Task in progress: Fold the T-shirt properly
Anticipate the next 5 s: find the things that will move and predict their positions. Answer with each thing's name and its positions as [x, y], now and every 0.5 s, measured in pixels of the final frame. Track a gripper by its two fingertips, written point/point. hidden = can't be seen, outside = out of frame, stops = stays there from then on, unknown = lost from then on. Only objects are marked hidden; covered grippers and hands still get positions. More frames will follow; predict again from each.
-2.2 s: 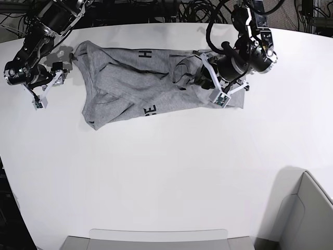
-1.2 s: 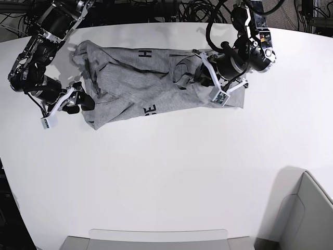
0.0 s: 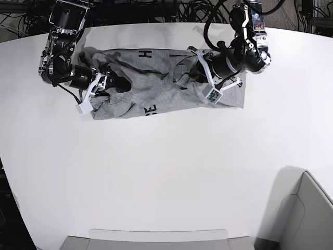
grey T-shirt with black lettering: [160, 82] [143, 91] [131, 101] [140, 104] [154, 99] [154, 99] [157, 99] [157, 99] [159, 96] [162, 93] [162, 93]
robot's left gripper: [196, 76]/[191, 72] [196, 76]/[191, 72] [197, 78]/[192, 74] [248, 68]/[242, 65] [256, 60]/[250, 58] [255, 60]/[250, 58] [255, 60]/[250, 59] [254, 60]/[249, 59] [248, 62]/[243, 60] [246, 61]/[241, 59] [194, 85]/[193, 84]
robot's right gripper: [128, 87]/[118, 88] [121, 95]/[119, 95] [76, 109]/[74, 109] [117, 126]/[114, 127] [160, 102]/[157, 103] [184, 106]/[168, 112] [189, 125]/[172, 131] [139, 105]/[138, 105] [163, 87]/[163, 87] [152, 111]/[152, 111] [94, 119]/[94, 119]

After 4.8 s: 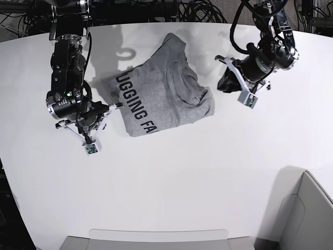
grey T-shirt with black lettering: [162, 93] [162, 93] [168, 94] [190, 99] [190, 99] [190, 99] [202, 103] [202, 103] [202, 103] [250, 129] [271, 129]
robot's left gripper: [224, 83]/[220, 80] [161, 71]/[161, 70] [186, 80]/[186, 80] [208, 125]/[207, 125] [198, 112]/[198, 112] [182, 74]/[181, 74] [238, 87]/[238, 87] [215, 101]/[215, 101] [180, 83]/[179, 83] [236, 100]/[236, 100] [262, 106]/[262, 106]
robot's right gripper: [104, 126]/[103, 126] [86, 111]/[86, 111] [112, 98]/[112, 98] [160, 78]/[160, 78] [112, 110]/[111, 110] [132, 119]/[132, 119] [177, 79]/[177, 79] [113, 106]/[112, 106] [98, 96]/[98, 96] stops

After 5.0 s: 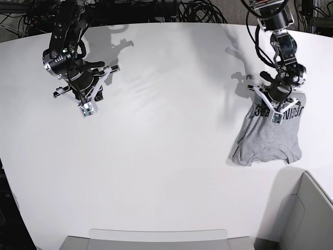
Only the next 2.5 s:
robot's left gripper: [262, 106]/[262, 106] [279, 111]/[278, 111] [273, 65]/[272, 65] [283, 19]/[283, 19] outside outside
robot's right gripper: [98, 98]/[98, 98] [120, 93]/[120, 93] [126, 49]/[126, 49] [120, 6]/[120, 6] outside outside

